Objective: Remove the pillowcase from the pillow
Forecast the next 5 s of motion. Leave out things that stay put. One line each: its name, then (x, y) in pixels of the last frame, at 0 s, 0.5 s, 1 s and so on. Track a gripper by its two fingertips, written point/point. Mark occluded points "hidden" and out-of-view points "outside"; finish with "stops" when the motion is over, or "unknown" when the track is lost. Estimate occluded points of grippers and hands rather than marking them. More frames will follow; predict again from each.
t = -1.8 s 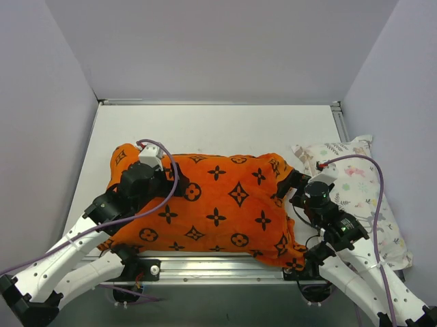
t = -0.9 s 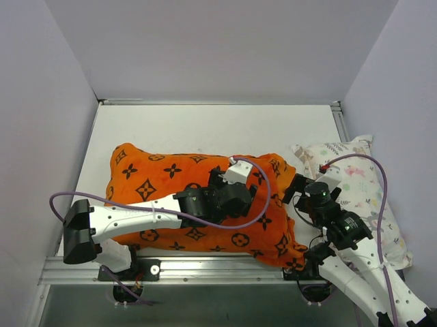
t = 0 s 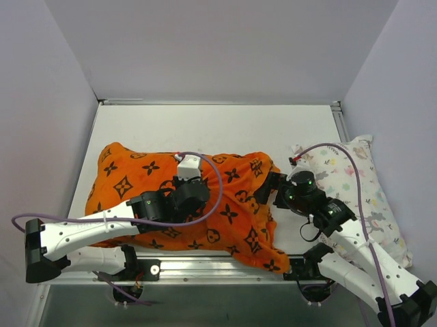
orange patterned pillowcase: (184, 202) (177, 202) (174, 202) (172, 202) (172, 200) (171, 198) (171, 198) (175, 187) (177, 184) stops
plain white pillow: hidden hidden hidden hidden (174, 196) (174, 196) (173, 196) (179, 184) (180, 181) stops
robot's left gripper: (201, 186)/(201, 186) (195, 189)/(195, 189) (200, 191)/(222, 199) (223, 194)/(230, 196) (189, 183)/(189, 183) (182, 197)/(182, 197) (189, 194)/(189, 194) (195, 177)/(195, 177) (201, 169)/(201, 169) (201, 170)/(201, 170) (203, 173)/(203, 173)
robot's right gripper: (255, 193)/(277, 197) (234, 198)/(253, 198) (235, 199)/(237, 199) (234, 196)/(235, 196) (261, 190)/(263, 190) (258, 196)/(270, 199) (233, 193)/(258, 191) (257, 187)/(264, 187) (259, 207)/(277, 208) (241, 179)/(258, 181) (272, 196)/(274, 197)

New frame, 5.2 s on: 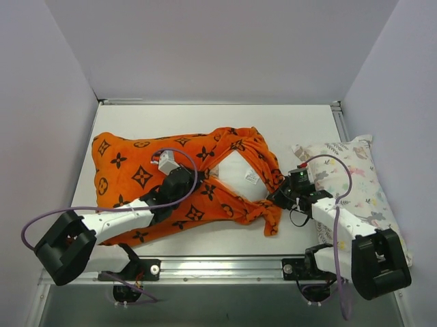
orange patterned pillowcase: (178, 183) (175, 180) (173, 179) (173, 179) (173, 180) (173, 179) (171, 178) (170, 181) (163, 187) (163, 189) (162, 192)
plain white pillow: (182, 179) (180, 177) (178, 176) (178, 176) (178, 176) (178, 175) (177, 174) (175, 178) (167, 189) (169, 190) (169, 193)
robot's left gripper: (202, 174)/(202, 174) (202, 169)/(202, 169) (199, 159)/(209, 160) (221, 154)/(239, 162) (232, 170)/(252, 182) (238, 175)/(238, 175) (228, 156)/(228, 156) (215, 161)/(215, 161) (212, 187)/(212, 187) (217, 191)/(217, 191) (216, 199)/(216, 199)
robot's right gripper: (269, 199)/(270, 200) (255, 192)/(256, 193) (253, 189)/(255, 189) (253, 189)/(255, 190) (254, 189)/(255, 190) (255, 188)/(257, 188) (267, 180)/(268, 181) (258, 179)/(260, 181) (250, 180)/(266, 182) (236, 171)/(245, 170) (253, 163)/(256, 164)

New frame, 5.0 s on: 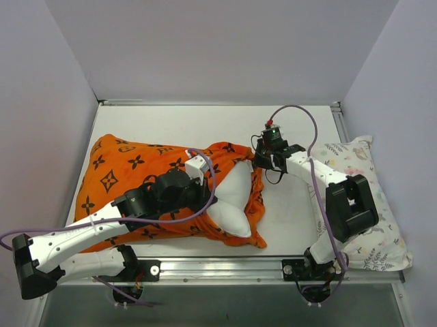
orange patterned pillowcase: (163, 192) (158, 191) (156, 189) (156, 190) (161, 191) (162, 191) (162, 191) (162, 189) (164, 185) (167, 179) (167, 177)
plain white pillow: (169, 193) (167, 191) (169, 191) (171, 191) (174, 189) (174, 189) (174, 189) (175, 186) (176, 181) (179, 173) (180, 172)
robot's left gripper: (217, 199)/(217, 199) (211, 203)/(211, 203) (216, 212)/(216, 212) (221, 196)/(221, 196) (232, 185)/(232, 185) (233, 185)/(233, 185) (234, 188)/(234, 188) (231, 178)/(246, 183) (172, 182)/(193, 181) (153, 198)/(177, 194) (155, 183)/(171, 178)
robot's right gripper: (253, 163)/(256, 163) (245, 153)/(246, 154) (238, 138)/(240, 140) (234, 138)/(241, 147) (258, 139)/(274, 150) (243, 193)/(259, 194) (236, 202)/(250, 199) (240, 194)/(242, 194) (239, 177)/(242, 177) (244, 160)/(247, 160) (244, 161)/(247, 161)

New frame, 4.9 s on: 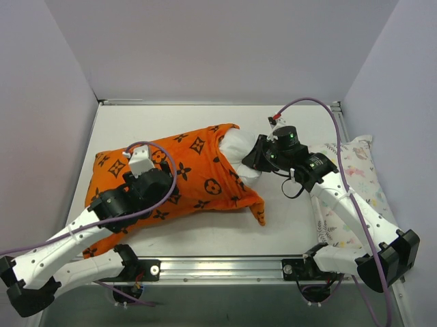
orange patterned pillowcase: (167, 178) (167, 175) (154, 176) (140, 177) (133, 177) (130, 177) (128, 177) (135, 185) (141, 192) (141, 192) (138, 188)
plain white pillow: (180, 173) (182, 170) (177, 175) (169, 180) (163, 183) (160, 182) (161, 181) (173, 177) (184, 172) stops
robot's left gripper: (151, 185)/(173, 180) (154, 171)/(154, 171) (114, 158)/(114, 158) (122, 170)/(122, 170) (130, 153)/(151, 148) (182, 140)/(203, 144) (185, 143)/(185, 143) (147, 141)/(147, 141) (148, 132)/(170, 130) (153, 173)/(177, 171) (169, 186)/(169, 186)
robot's right gripper: (244, 161)/(247, 161) (248, 159)/(251, 159) (281, 139)/(283, 141) (264, 162)/(269, 164) (227, 167)/(244, 170) (206, 173)/(213, 174) (215, 171)/(217, 172) (263, 162)/(265, 163) (247, 169)/(266, 170) (217, 176)/(240, 164) (218, 172)/(221, 171)

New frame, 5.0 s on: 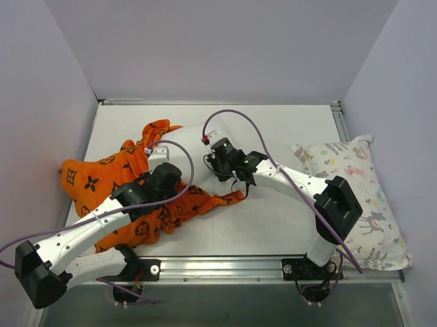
orange patterned pillowcase: (137, 189) (158, 182) (171, 183) (174, 177) (173, 177) (176, 174) (181, 167) (186, 171) (190, 182) (182, 188) (174, 191)
plain white pillow: (182, 171) (207, 161) (220, 164) (222, 164) (222, 163) (223, 167) (227, 169) (231, 166) (231, 167) (228, 168) (227, 170)
robot's left gripper: (170, 186)/(170, 186) (153, 171)/(153, 171) (161, 169)/(183, 169) (174, 210)/(196, 212) (187, 205)/(187, 205) (158, 142)/(158, 142) (186, 134)/(186, 134) (190, 129)/(190, 129) (184, 144)/(188, 143) (184, 137)/(205, 137) (195, 162)/(218, 161)
robot's right gripper: (218, 174)/(219, 173) (248, 153)/(251, 152) (259, 158)/(262, 157) (262, 156)/(265, 156) (262, 157)/(265, 156) (268, 149)/(271, 148) (256, 142)/(267, 144) (269, 115)/(298, 120) (244, 163)/(269, 163) (237, 155)/(239, 156) (233, 160)/(235, 161)

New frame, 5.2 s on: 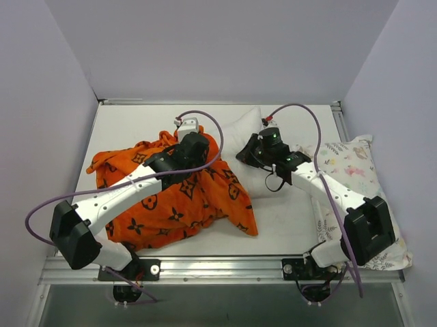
orange patterned pillowcase: (171, 191) (174, 179) (168, 184) (169, 185) (174, 176) (174, 168) (174, 161) (146, 174) (148, 172) (155, 168) (159, 165)
plain white pillow: (228, 170) (236, 160) (227, 163) (227, 163) (227, 161) (228, 159) (230, 160) (208, 173) (209, 172) (214, 171) (214, 171)
robot's left gripper: (199, 160)/(199, 160) (143, 153)/(143, 153) (153, 172)/(153, 172) (155, 169)/(155, 169) (160, 156)/(181, 152) (166, 185)/(184, 181) (126, 174)/(126, 174) (94, 198)/(94, 198) (114, 184)/(114, 184) (122, 173)/(139, 163) (157, 170)/(179, 167)
robot's right gripper: (239, 157)/(241, 157) (279, 138)/(281, 139) (255, 146)/(277, 149) (213, 175)/(231, 169) (220, 162)/(222, 163) (218, 159)/(220, 160) (231, 150)/(233, 150) (258, 124)/(260, 125) (200, 170)/(223, 158) (212, 174)/(214, 173) (211, 171)/(214, 171)

